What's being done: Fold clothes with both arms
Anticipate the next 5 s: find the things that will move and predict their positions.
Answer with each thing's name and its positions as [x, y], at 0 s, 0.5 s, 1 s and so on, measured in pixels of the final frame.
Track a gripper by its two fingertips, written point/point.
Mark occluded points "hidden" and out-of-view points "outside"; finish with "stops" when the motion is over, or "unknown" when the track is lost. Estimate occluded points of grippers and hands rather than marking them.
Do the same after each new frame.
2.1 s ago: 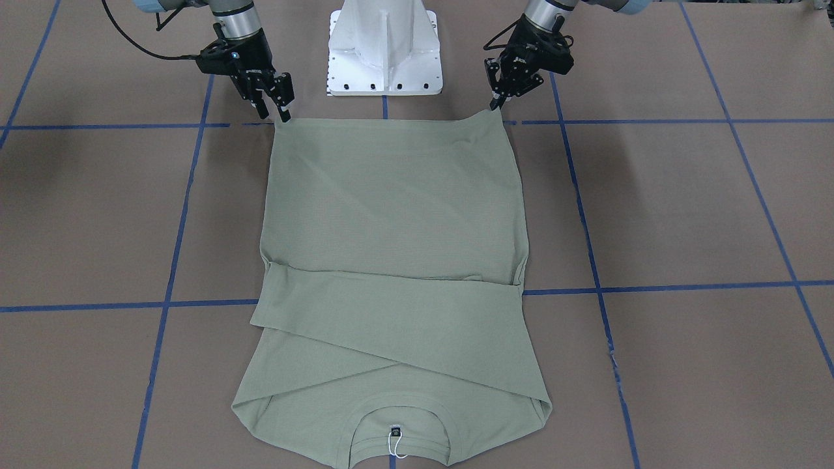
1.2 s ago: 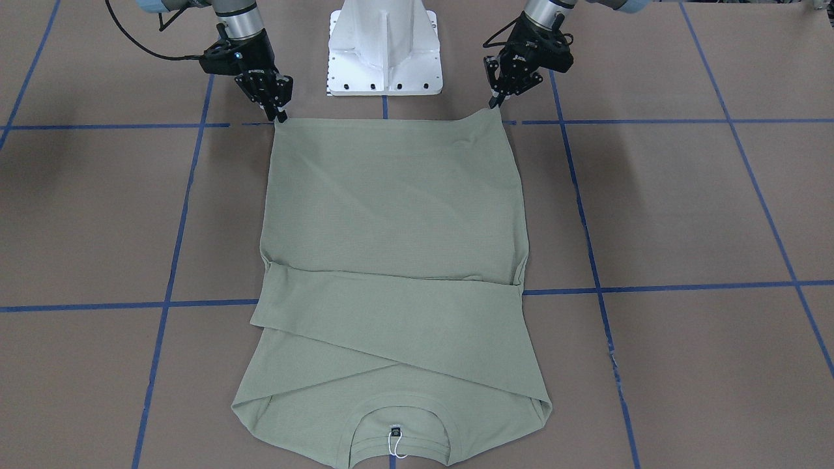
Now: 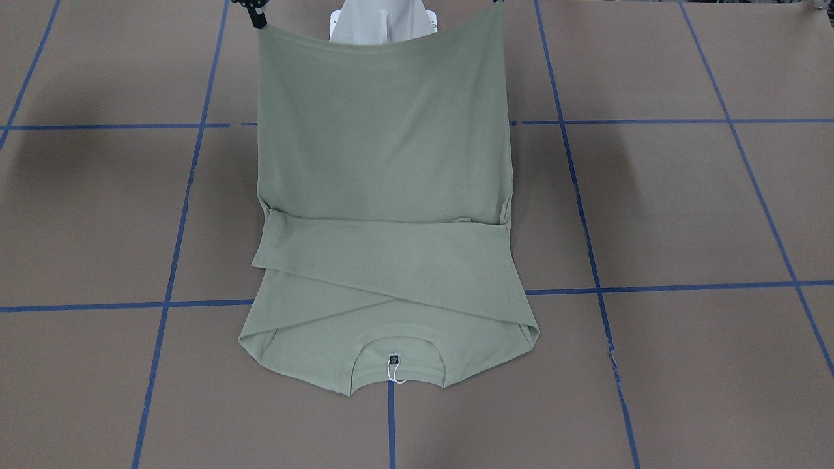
green shirt: [387, 212] [387, 236] [388, 254] [390, 263] [392, 272] stops
robot's left gripper: [495, 3]/[495, 3] [479, 52]/[478, 52] [508, 167]/[507, 167] [519, 240]/[518, 240] [522, 302]/[521, 302] [532, 322]/[531, 322] [534, 323]/[533, 323] [538, 325]/[533, 325] [550, 314]/[508, 306] [547, 259]/[499, 245] [528, 226]/[499, 218]
robot's right gripper: [263, 30]/[262, 30] [262, 52]/[261, 52] [245, 125]/[244, 124] [238, 218]/[237, 218] [257, 290]/[256, 289] [245, 334]/[243, 334] [237, 339]/[235, 338] [245, 334]/[238, 331] [242, 334]/[198, 324] [224, 321]/[169, 315] [223, 317]/[169, 313]

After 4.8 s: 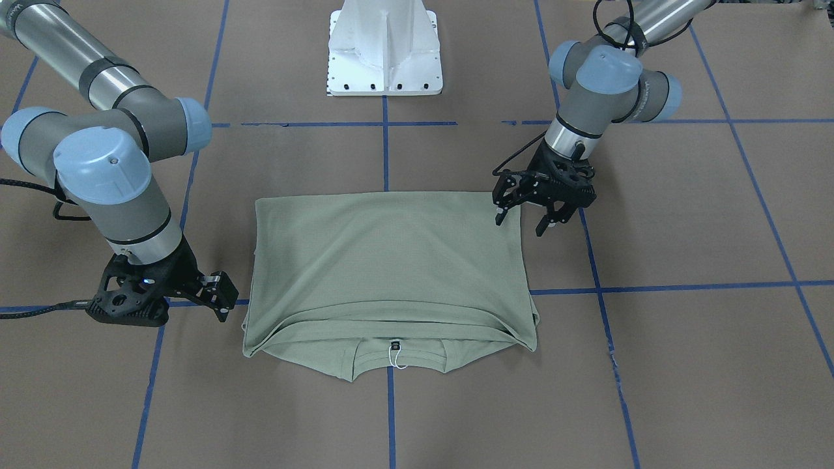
green shirt: [391, 278] [391, 278] [391, 278] [391, 278] [406, 285] [423, 293] [439, 300] [460, 323] [481, 348] stops
robot's left gripper: [535, 234]/[498, 223] [525, 216]/[497, 209] [527, 212]/[502, 206] [511, 207]/[506, 206] [509, 205]/[508, 205] [535, 219]/[534, 219] [594, 297]/[593, 297] [621, 400]/[619, 400] [660, 430]/[646, 427] [650, 381]/[595, 362] [624, 365]/[571, 346]
robot's right gripper: [223, 317]/[168, 313] [223, 315]/[168, 311] [223, 314]/[168, 310] [224, 314]/[169, 310] [224, 314]/[169, 310] [224, 313]/[170, 309] [226, 313]/[172, 309] [228, 312]/[173, 309] [239, 309]/[185, 305] [305, 311]/[258, 298] [360, 320]/[328, 309]

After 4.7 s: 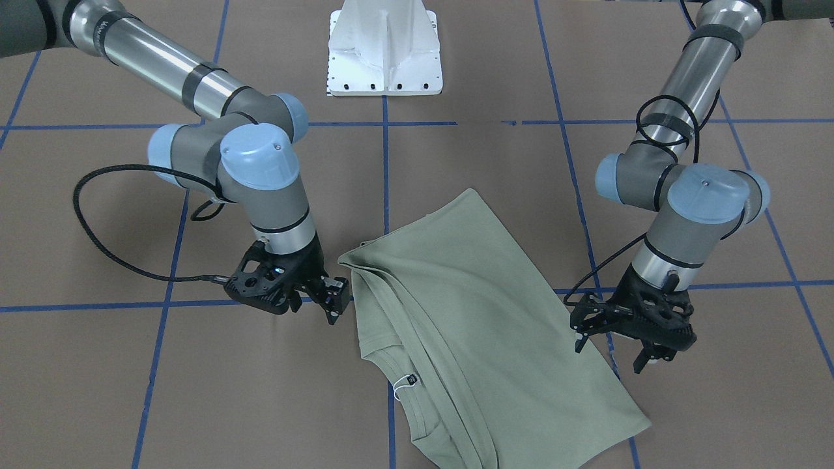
green shirt: [482, 349] [482, 349] [482, 349] [482, 349] [482, 349] [482, 349] [443, 317] [408, 286] [403, 282] [399, 277] [399, 276]
robot's left gripper: [634, 370]/[580, 351] [622, 364]/[570, 345] [622, 363]/[569, 344] [620, 361]/[569, 343] [620, 360]/[569, 341] stops
robot's right gripper: [330, 320]/[295, 308] [368, 313]/[341, 303] [372, 304]/[349, 295] [372, 302]/[350, 294] [369, 301]/[348, 293] [360, 297]/[359, 296] [348, 261]/[348, 260] [326, 176]/[325, 176] [324, 164]/[312, 161] [352, 167]/[309, 165] [365, 176]/[330, 180]

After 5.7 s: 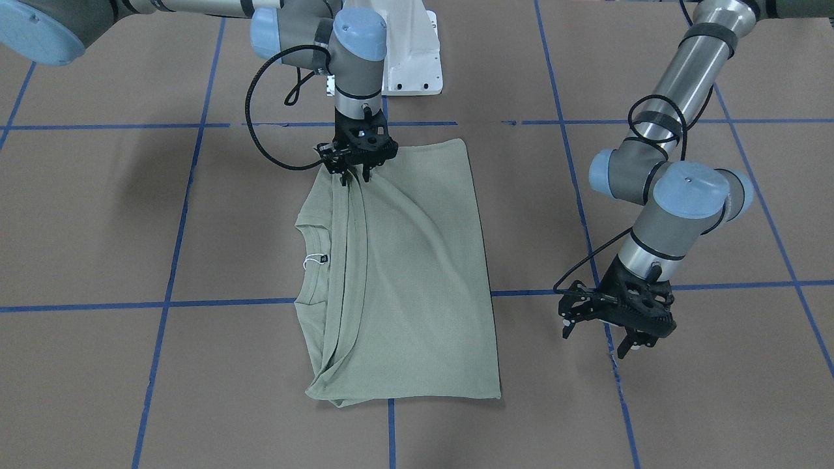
robot's left gripper: [617, 355]/[566, 336] [617, 354]/[566, 336] [617, 354]/[566, 336] [617, 354]/[567, 335] [616, 354]/[566, 335] [614, 353]/[564, 334] [612, 352]/[562, 333] [593, 326]/[545, 307] [527, 212]/[482, 194] [476, 145]/[440, 139] [462, 153]/[435, 151]
robot's right gripper: [365, 181]/[343, 185] [361, 181]/[347, 184] [358, 181]/[347, 183] [353, 182]/[353, 182] [348, 182]/[348, 182] [308, 176]/[308, 176] [305, 174]/[290, 175] [333, 165]/[289, 169] [316, 154]/[276, 156] [295, 155]/[261, 151] [295, 155]/[261, 152]

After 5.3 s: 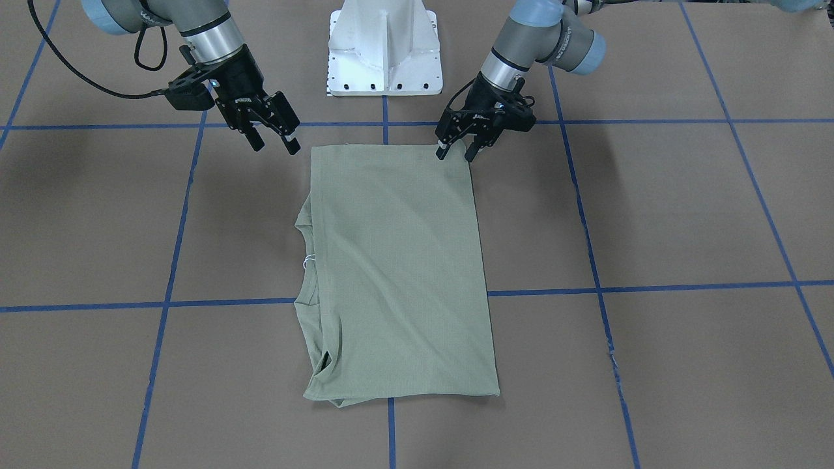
robot's left gripper: [466, 161]/[439, 159] [474, 162]/[448, 158] [467, 155]/[441, 151] [464, 152]/[438, 147] [453, 151]/[444, 150] [447, 149]/[446, 149] stops
robot's right gripper: [296, 154]/[263, 151] [296, 154]/[263, 151] [296, 154]/[263, 151] [297, 153]/[264, 150] [299, 153]/[267, 149] [324, 149]/[301, 139] [346, 153]/[324, 141] [353, 164]/[330, 151] stops

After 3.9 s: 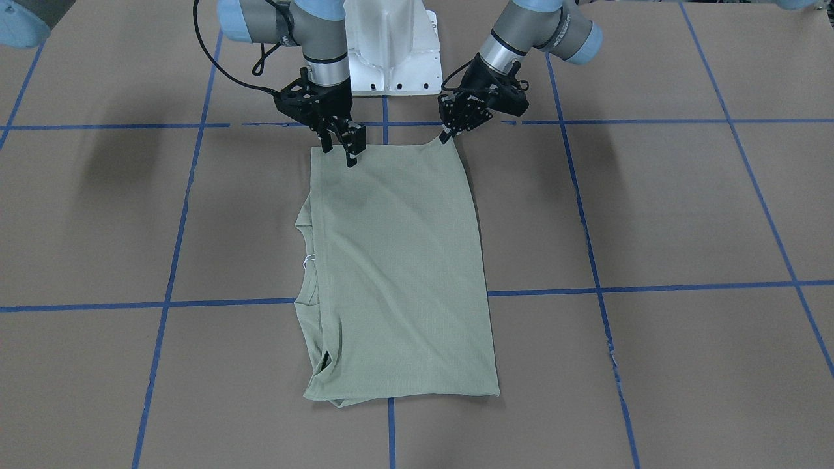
green shirt: [397, 274] [397, 274] [397, 274] [397, 274] [397, 260] [395, 226] [392, 192] [392, 179] [394, 206] [396, 220] [397, 224]
robot's left gripper: [443, 143]/[442, 143] [444, 143]/[443, 143] [445, 144]/[443, 143] [445, 144]/[443, 143] [443, 143]/[442, 143] [437, 112]/[436, 111] [444, 36]/[443, 35] [437, 81]/[435, 80] [456, 163]/[454, 162] [467, 219]/[465, 219] [471, 241]/[469, 241]
robot's right gripper: [352, 167]/[329, 154] [351, 165]/[328, 152] [351, 165]/[329, 153] [348, 165]/[334, 157] [343, 161]/[342, 161] [338, 132]/[338, 132] [317, 63]/[316, 62] [323, 111]/[323, 111] [329, 178]/[328, 178] [340, 220]/[339, 220] [337, 249]/[336, 248]

